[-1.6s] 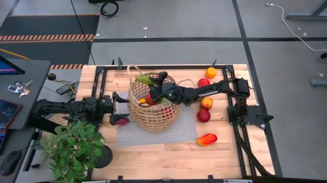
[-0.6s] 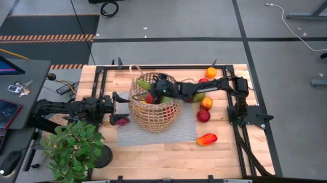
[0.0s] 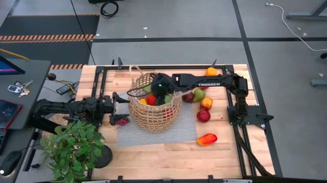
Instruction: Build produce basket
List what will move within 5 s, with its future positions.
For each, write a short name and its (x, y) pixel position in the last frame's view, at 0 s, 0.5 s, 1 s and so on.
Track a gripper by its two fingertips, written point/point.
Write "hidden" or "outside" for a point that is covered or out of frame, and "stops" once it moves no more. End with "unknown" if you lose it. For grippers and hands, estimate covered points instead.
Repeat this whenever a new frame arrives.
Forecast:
robot's right gripper: (154, 96)/(155, 91) (155, 97)/(157, 90) (149, 84)/(152, 76) (166, 92)/(170, 82) (181, 107)/(186, 97) (187, 117)/(193, 108) (195, 121)/(202, 113) (202, 119)/(210, 111) (199, 119)/(210, 110) stops

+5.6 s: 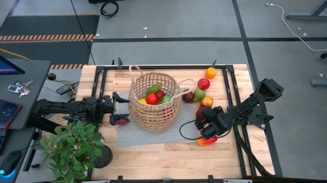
green cucumber: (154, 89) (154, 89) (154, 89) (154, 89) (154, 89) (154, 89) (154, 89) (154, 89) (154, 89) (154, 89) (161, 88)
woven basket: (155, 102) (155, 102) (155, 102) (155, 102) (155, 102) (155, 102) (155, 102) (155, 102) (155, 102) (155, 102) (162, 101)
red pomegranate: (202, 114) (202, 115) (197, 117) (182, 114) (174, 105) (168, 97) (168, 95) (167, 93) (166, 94) (165, 109) (201, 147)
robot's right gripper: (197, 119)/(208, 112) (198, 119)/(207, 112) (194, 120)/(203, 112) (176, 122)/(183, 110) (167, 110)/(173, 95) (166, 105)/(169, 91) (168, 104)/(167, 93) (165, 100)/(172, 85) (163, 99)/(172, 88) (159, 111)/(165, 97) (170, 96)/(181, 94)

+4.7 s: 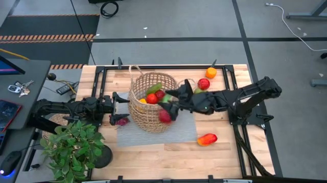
green cucumber: (154, 89) (166, 87) (169, 89) stops
woven basket: (155, 102) (166, 101) (161, 98) (157, 96) stops
red pomegranate: (165, 116) (224, 167) (227, 164) (230, 162) stops
green pear: (199, 95) hidden hidden hidden (210, 90) stops
red tomato: (152, 99) (161, 97) (165, 97) (169, 98) stops
yellow fruit: (143, 103) (152, 102) (156, 102) (159, 102) stops
robot's right gripper: (158, 102)/(165, 92) (190, 104)/(203, 103) (183, 94)/(194, 91) (189, 101)/(194, 94) (202, 115)/(205, 103) (199, 115)/(203, 103) (198, 112)/(204, 101) (193, 116)/(199, 104) (195, 134)/(198, 121) (206, 145)/(204, 132) (207, 144)/(205, 131)

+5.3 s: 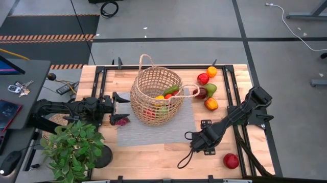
red-orange mango: hidden hidden hidden hidden (171, 89) (167, 73) (164, 65) (164, 65) (164, 66) (164, 73) (167, 74)
robot's right gripper: (207, 147)/(206, 132) (211, 145)/(208, 132) (206, 143)/(203, 133) (183, 132)/(183, 121) (169, 96)/(174, 84) (160, 80)/(168, 70) (160, 71)/(168, 64) (160, 73)/(168, 65) (160, 74)/(168, 66) (161, 76)/(168, 67) (169, 77)/(167, 67)

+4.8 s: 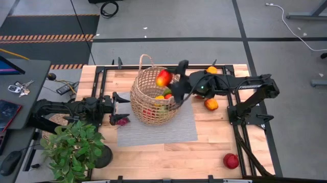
red-orange mango: (164, 78) (172, 69) (167, 75) (163, 93) (163, 91) (162, 88) (161, 75) (159, 74) (158, 76) stops
robot's right gripper: (164, 83)/(165, 70) (174, 70)/(171, 63) (167, 79)/(166, 68) (165, 100)/(160, 87) (165, 99)/(161, 89) (164, 97)/(160, 87) (159, 81)/(162, 71) (155, 85)/(159, 75) stops

